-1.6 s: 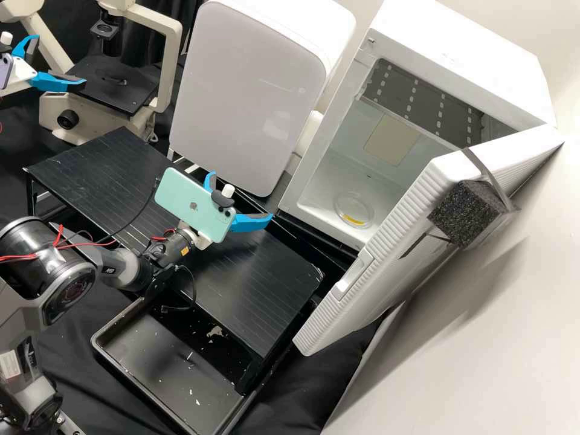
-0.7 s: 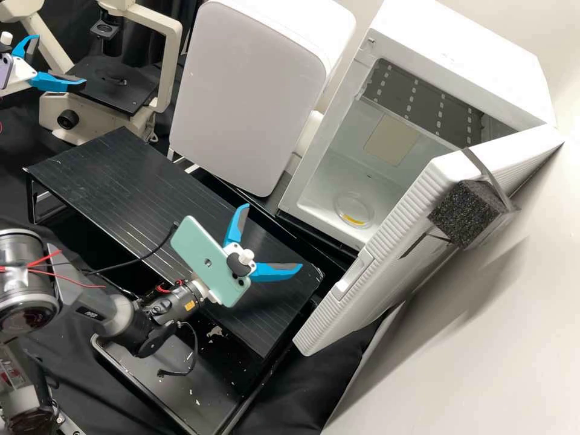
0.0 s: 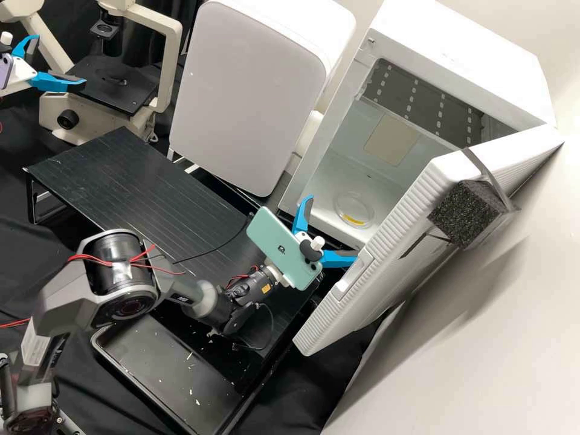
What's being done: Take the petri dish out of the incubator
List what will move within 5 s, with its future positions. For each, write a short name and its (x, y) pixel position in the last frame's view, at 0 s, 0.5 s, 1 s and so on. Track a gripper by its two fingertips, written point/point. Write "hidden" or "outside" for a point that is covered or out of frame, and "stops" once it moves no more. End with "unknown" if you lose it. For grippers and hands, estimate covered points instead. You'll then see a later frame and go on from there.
clear petri dish lid with yellow label: (353, 208) (353, 208) (353, 208) (353, 208) (353, 208) (353, 208) (353, 208) (355, 208) (352, 213) (331, 227) (290, 226)
clear petri dish base: (353, 210) (353, 210) (353, 210) (353, 210) (353, 210) (353, 210) (353, 210) (354, 210) (351, 215) (334, 233) (316, 250)
right gripper: (313, 196)/(362, 255) (318, 191)/(369, 244) (323, 187)/(376, 233) (327, 183)/(382, 223) (325, 180)/(384, 218) (329, 181)/(383, 214) (334, 183)/(379, 210) (337, 186)/(380, 211) (335, 191)/(378, 218) (319, 202)/(360, 234) (276, 201)/(318, 235)

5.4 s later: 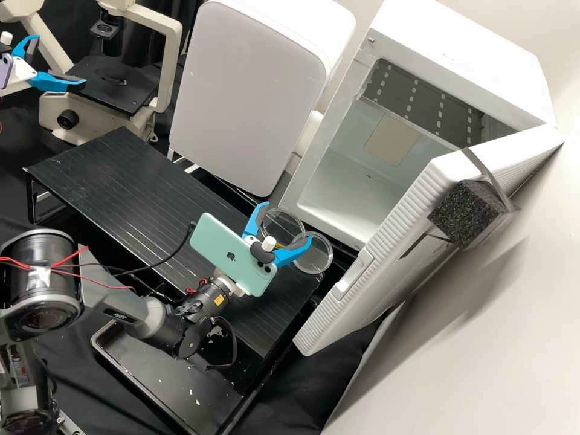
clear petri dish lid with yellow label: (283, 227) (309, 248) (319, 247) (321, 247) (322, 247) (323, 246) (320, 245) (308, 242) (309, 244) (311, 248) (314, 253)
right gripper: (269, 202)/(312, 237) (299, 222)/(336, 259) (311, 222)/(345, 258) (312, 221)/(347, 258) (314, 220)/(348, 258) (315, 218)/(350, 256) (311, 218)/(346, 255) (296, 216)/(333, 252) (297, 218)/(335, 254) (301, 223)/(337, 260) (305, 229)/(341, 267)

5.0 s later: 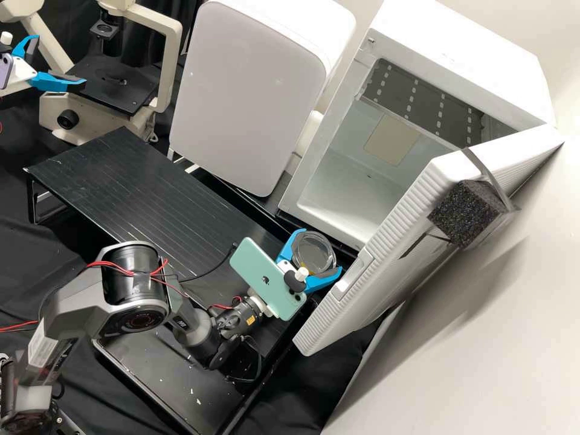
right gripper: (305, 229)/(341, 267) (307, 230)/(343, 269) (315, 232)/(342, 278) (317, 233)/(341, 279) (304, 232)/(337, 273) (302, 229)/(335, 270) (297, 222)/(331, 260) (300, 222)/(335, 259) (302, 222)/(337, 260) (301, 221)/(336, 258) (310, 218)/(344, 260)

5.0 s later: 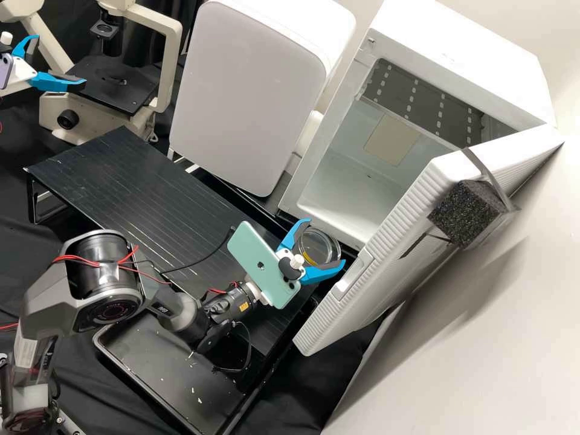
clear petri dish lid with yellow label: (318, 247) (318, 229) (323, 235) (324, 237) (322, 236) (320, 245) (320, 247) (315, 246) (315, 246) (311, 248) (311, 249)
right gripper: (310, 218)/(344, 260) (308, 203)/(343, 239) (313, 208)/(348, 246) (316, 210)/(350, 248) (313, 210)/(348, 247) (312, 218)/(346, 256) (311, 219)/(346, 257) (307, 218)/(342, 256) (307, 218)/(342, 256) (302, 216)/(343, 262) (299, 217)/(343, 268)

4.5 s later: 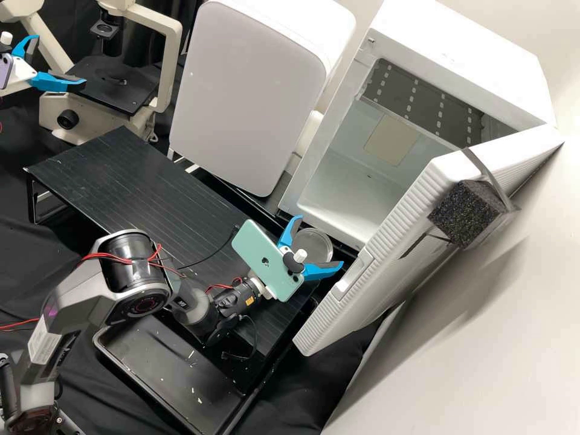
right gripper: (302, 216)/(343, 262) (299, 217)/(343, 268) (297, 218)/(343, 274) (295, 219)/(343, 277) (294, 218)/(343, 277) (293, 217)/(343, 276) (290, 227)/(335, 290) (287, 229)/(334, 290) (285, 227)/(334, 286) (289, 226)/(337, 285) (294, 223)/(341, 282)

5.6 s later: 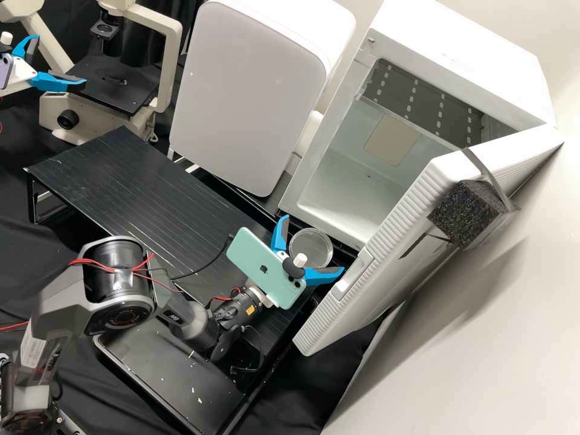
clear petri dish lid with yellow label: (311, 249) (311, 249) (311, 249) (311, 249) (311, 249) (311, 249) (311, 249) (310, 248) (308, 248) (298, 248) (256, 238)
clear petri dish base: (311, 251) (311, 251) (311, 251) (311, 251) (311, 251) (311, 251) (311, 251) (310, 250) (308, 250) (298, 250) (256, 240)
right gripper: (288, 215)/(344, 267) (287, 213)/(344, 262) (284, 216)/(341, 264) (282, 219)/(340, 265) (282, 222)/(340, 267) (283, 224)/(340, 268) (288, 226)/(336, 264) (293, 228)/(333, 259) (292, 228)/(331, 258) (282, 228)/(321, 259) (235, 222)/(280, 247)

